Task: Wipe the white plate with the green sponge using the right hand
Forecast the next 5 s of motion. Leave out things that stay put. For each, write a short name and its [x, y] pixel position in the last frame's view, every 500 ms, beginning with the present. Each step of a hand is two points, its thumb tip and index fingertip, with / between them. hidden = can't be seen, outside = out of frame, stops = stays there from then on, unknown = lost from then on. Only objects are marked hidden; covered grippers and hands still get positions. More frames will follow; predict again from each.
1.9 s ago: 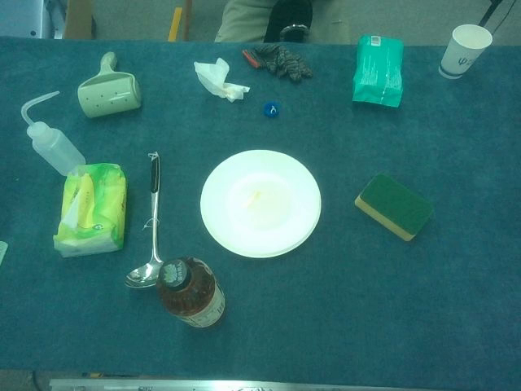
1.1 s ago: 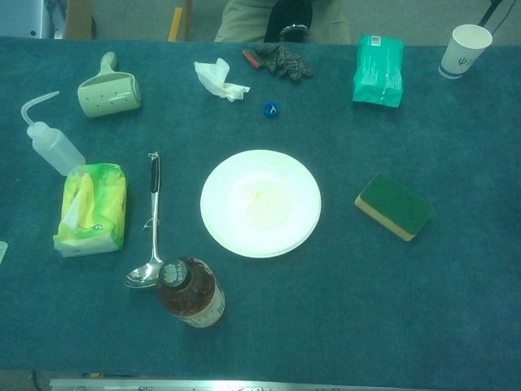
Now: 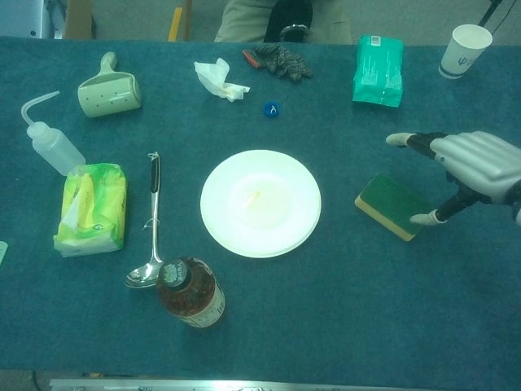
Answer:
green and yellow sponge: [394, 207] [394, 207] [394, 207] [394, 208] [390, 202] [384, 192] [383, 190] [391, 193] stops
five-fingered robot hand: [412, 219]/[388, 141] [393, 227]/[366, 151] [390, 233]/[363, 160] [387, 232]/[362, 165] [380, 221]/[354, 164] [374, 208]/[345, 158] [379, 208]/[342, 160] [393, 207]/[350, 151] [406, 206]/[367, 145] [409, 210]/[376, 151] [411, 214]/[384, 162]

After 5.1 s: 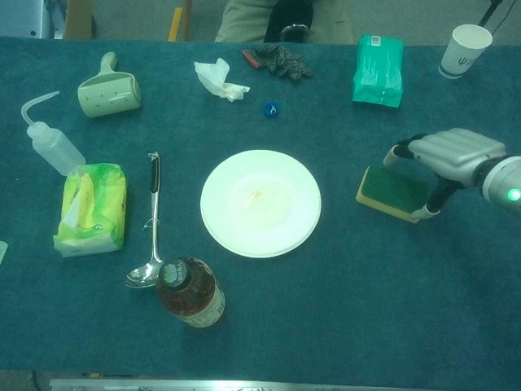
green and yellow sponge: [393, 194] [393, 194] [393, 194] [394, 196] [388, 187] [383, 169] [371, 166] [332, 170] [298, 183] [276, 191] [271, 190]
five-fingered robot hand: [412, 215]/[386, 164] [427, 218]/[404, 165] [418, 222]/[397, 169] [414, 221]/[396, 174] [409, 210]/[392, 165] [407, 191]/[385, 146] [398, 187]/[371, 143] [361, 187]/[327, 149] [326, 194]/[291, 162] [306, 199]/[270, 169] [301, 197]/[266, 168]

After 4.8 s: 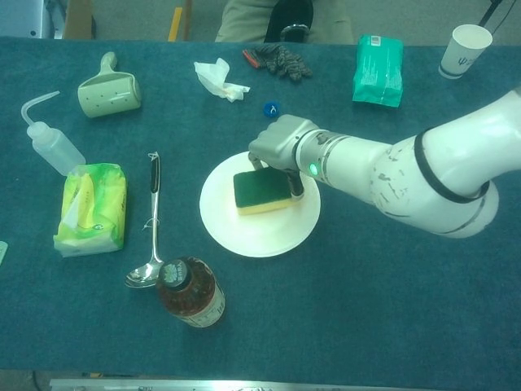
green and yellow sponge: [265, 191] [281, 188] [284, 189] [269, 194] [278, 177] [276, 173] [305, 174] [351, 180] [363, 185] [358, 186] [358, 186]
five-fingered robot hand: [294, 198]/[260, 169] [311, 196]/[276, 166] [315, 197]/[279, 167] [298, 200]/[263, 173] [308, 186]/[274, 156] [307, 182]/[273, 152] [334, 187]/[300, 153] [380, 197]/[348, 159] [397, 196]/[365, 145] [425, 181]/[396, 109] [466, 165]/[445, 82]

